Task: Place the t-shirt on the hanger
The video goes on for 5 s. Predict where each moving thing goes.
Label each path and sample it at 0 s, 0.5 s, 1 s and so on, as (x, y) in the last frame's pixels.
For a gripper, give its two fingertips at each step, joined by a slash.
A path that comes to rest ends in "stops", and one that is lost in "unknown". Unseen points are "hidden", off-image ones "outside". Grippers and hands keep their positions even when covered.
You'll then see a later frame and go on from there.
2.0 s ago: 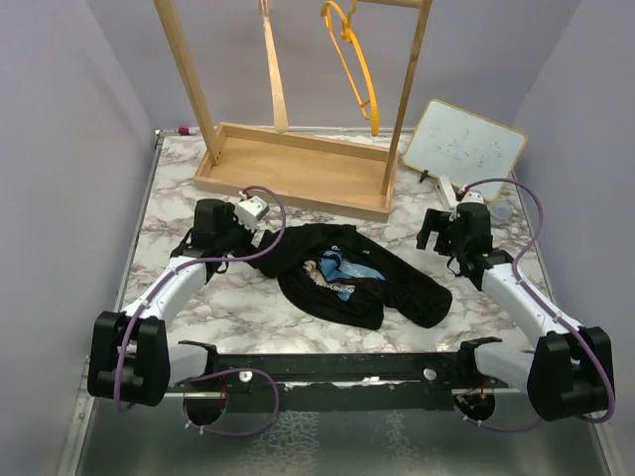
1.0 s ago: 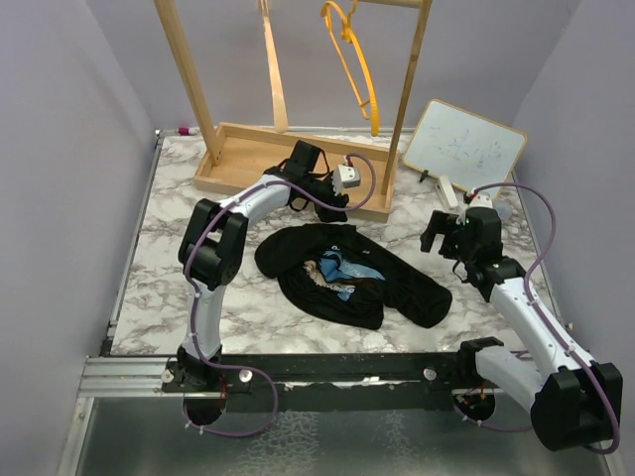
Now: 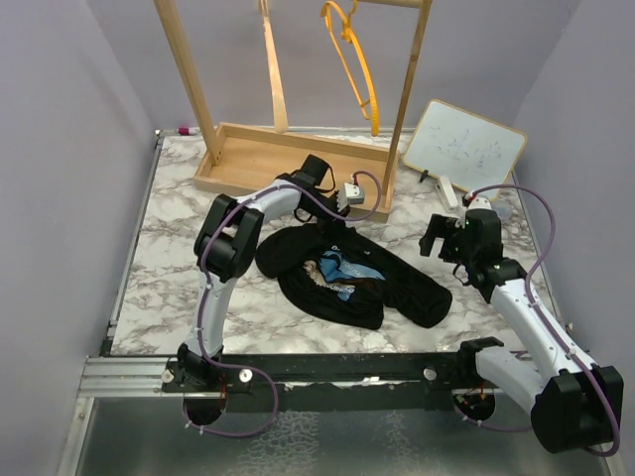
yellow plastic hanger: (352, 61) (352, 61) (352, 61) (352, 61) (342, 61) (353, 61) (344, 58) (357, 52) (378, 64) (405, 151) (411, 223)
robot's left gripper: (346, 234)/(346, 234) (341, 212)/(341, 212) (331, 231)/(331, 231) (330, 234)/(330, 234) (327, 241)/(327, 241) (326, 243)/(326, 244) (326, 244)/(326, 244) (328, 239)/(328, 240) (331, 231)/(331, 231) (327, 221)/(327, 221) (317, 211)/(317, 211)
robot's right gripper: (422, 240)/(456, 246) (420, 206)/(455, 209) (430, 85)/(465, 82) (356, 42)/(390, 32) (324, 65)/(359, 51) (339, 67)/(364, 60) (355, 65)/(360, 63) (363, 55)/(368, 54) (389, 60)/(395, 58) (427, 149)/(432, 147) (431, 222)/(435, 220)

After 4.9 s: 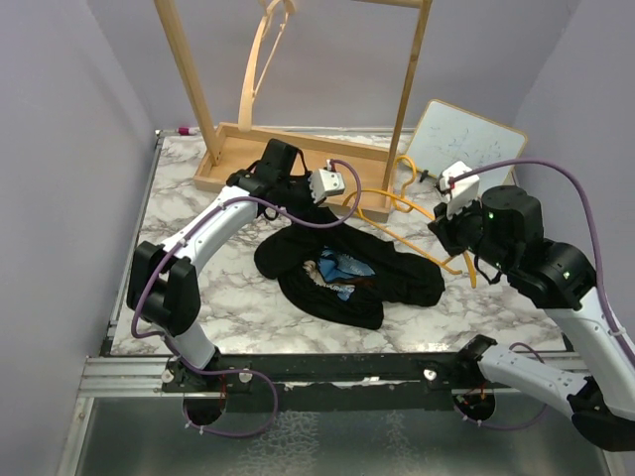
yellow plastic hanger: (412, 222) (407, 230) (398, 237) (390, 242) (385, 244) (383, 237) (395, 205) (373, 179) (373, 193) (382, 198) (381, 208)
robot's left gripper: (317, 211)/(317, 211) (316, 208)/(316, 209) (318, 209)/(318, 210) (304, 232)/(304, 233) (303, 236)/(303, 237) (298, 236)/(298, 236) (305, 221)/(306, 222) (298, 220)/(298, 220) (282, 224)/(282, 225) (285, 226)/(285, 227) (287, 230)/(287, 230)
robot's right gripper: (431, 222)/(435, 219) (429, 234)/(432, 231) (414, 233)/(417, 229) (409, 238)/(411, 233) (403, 242)/(405, 237) (403, 232)/(405, 228) (409, 202)/(413, 199) (395, 175)/(398, 173) (398, 191)/(399, 188) (406, 193)/(408, 190) (411, 204)/(413, 200)

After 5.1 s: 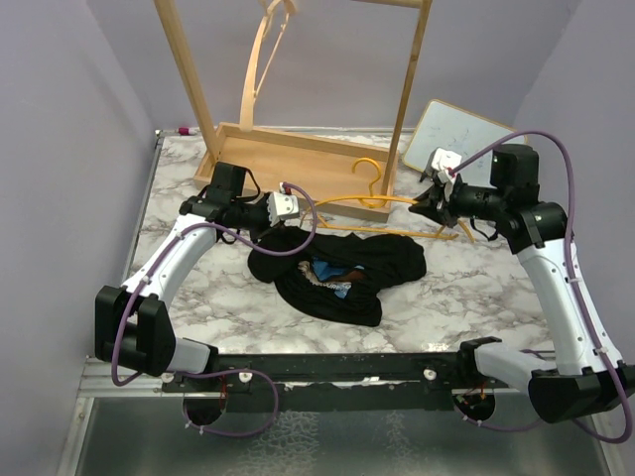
black t-shirt: (335, 271) (335, 271) (335, 271) (335, 272) (335, 271) (333, 270) (328, 269) (320, 265) (319, 265) (311, 262) (303, 259)
yellow plastic hanger: (380, 210) (378, 220) (377, 222) (376, 222) (374, 220) (372, 218) (371, 218) stops
robot's left gripper: (287, 230)/(287, 230) (289, 231)/(289, 231) (297, 235)/(297, 236) (297, 246)/(297, 246) (301, 241)/(301, 241) (301, 244)/(301, 244) (305, 222)/(305, 223) (306, 209)/(306, 210) (306, 209)/(306, 210) (326, 213)/(326, 213) (333, 189)/(333, 189)
robot's right gripper: (410, 206)/(411, 202) (407, 214)/(409, 210) (404, 215)/(405, 211) (405, 208)/(406, 204) (403, 216)/(403, 211) (400, 205)/(401, 201) (397, 208)/(397, 203) (397, 203)/(398, 199) (398, 211)/(398, 206) (393, 214)/(393, 210) (396, 217)/(397, 213)

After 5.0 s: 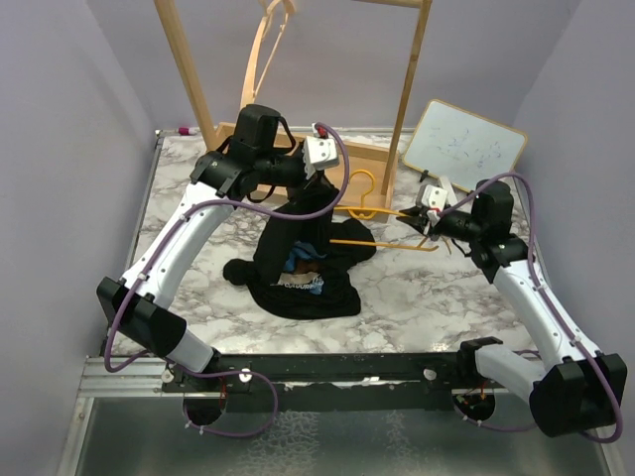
yellow plastic hanger: (367, 221) (368, 224) (368, 221) (369, 218) (366, 224) (364, 227) (364, 230) (361, 242) stops
robot's left gripper: (333, 188)/(333, 188) (326, 189)/(326, 189) (319, 188)/(319, 189) (322, 188)/(322, 188) (319, 192)/(319, 193) (328, 202)/(328, 202) (337, 205)/(337, 207) (334, 219)/(334, 225) (335, 214)/(336, 218) (332, 224)/(332, 227) (328, 233)/(328, 239)
robot's right gripper: (396, 216)/(398, 213) (399, 219)/(400, 215) (402, 218)/(403, 214) (403, 215)/(404, 211) (399, 221)/(400, 217) (397, 222)/(398, 218) (396, 228)/(397, 224) (392, 236)/(393, 232) stops

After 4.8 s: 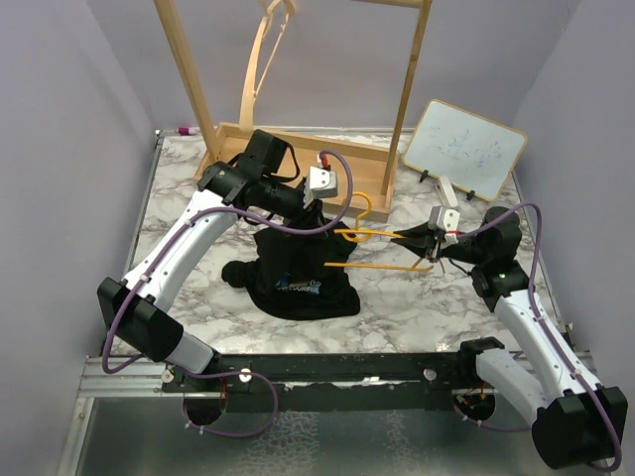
yellow plastic hanger: (361, 243) (361, 245) (361, 246) (361, 247) (360, 243) (352, 228) (341, 225) (333, 248) (323, 297) (319, 309) (321, 308)
robot's left gripper: (329, 230)/(329, 236) (329, 231)/(329, 237) (338, 232)/(338, 236) (348, 234)/(348, 235) (345, 232)/(345, 239) (338, 219)/(339, 221) (320, 216)/(320, 218) (313, 231)/(313, 233) (312, 271)/(311, 273) (309, 284)/(307, 286) (311, 282)/(310, 285)
robot's right gripper: (391, 238)/(392, 234) (392, 239)/(393, 235) (391, 239)/(392, 235) (390, 240)/(391, 236) (392, 237)/(393, 233) (396, 224)/(403, 208) (410, 170)/(435, 151) (396, 173)/(415, 166) (349, 234)/(361, 228) (321, 263)/(333, 257) (302, 265)/(313, 260)

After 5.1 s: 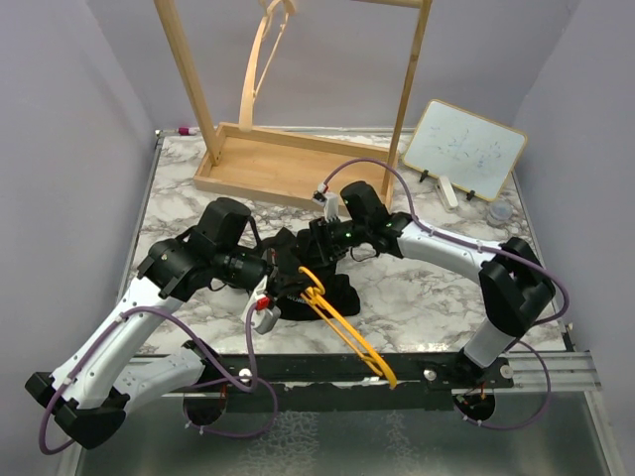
black t-shirt: (300, 275) (296, 275) (300, 270) (306, 268) (311, 262) (314, 256) (314, 251) (319, 255) (329, 260) (326, 264) (323, 272)
yellow plastic hanger: (321, 307) (327, 282) (322, 251) (311, 233) (311, 223) (312, 212) (318, 195) (326, 200) (324, 214) (322, 229) (323, 238)
robot's left gripper: (311, 282)/(310, 284) (314, 261)/(313, 264) (296, 232)/(296, 234) (281, 220)/(282, 223) (283, 210)/(283, 212) (280, 207)/(280, 209) (293, 181)/(294, 183) (312, 187)/(313, 189) (310, 202)/(310, 204) (306, 215)/(305, 217) (308, 219)/(307, 221)
robot's right gripper: (300, 267)/(309, 262) (308, 264)/(309, 263) (354, 236)/(355, 235) (379, 231)/(381, 231) (398, 225)/(400, 225) (404, 213)/(406, 214) (395, 195)/(397, 195) (367, 197)/(369, 197) (363, 196)/(365, 196) (366, 206)/(368, 205) (361, 233)/(363, 232)

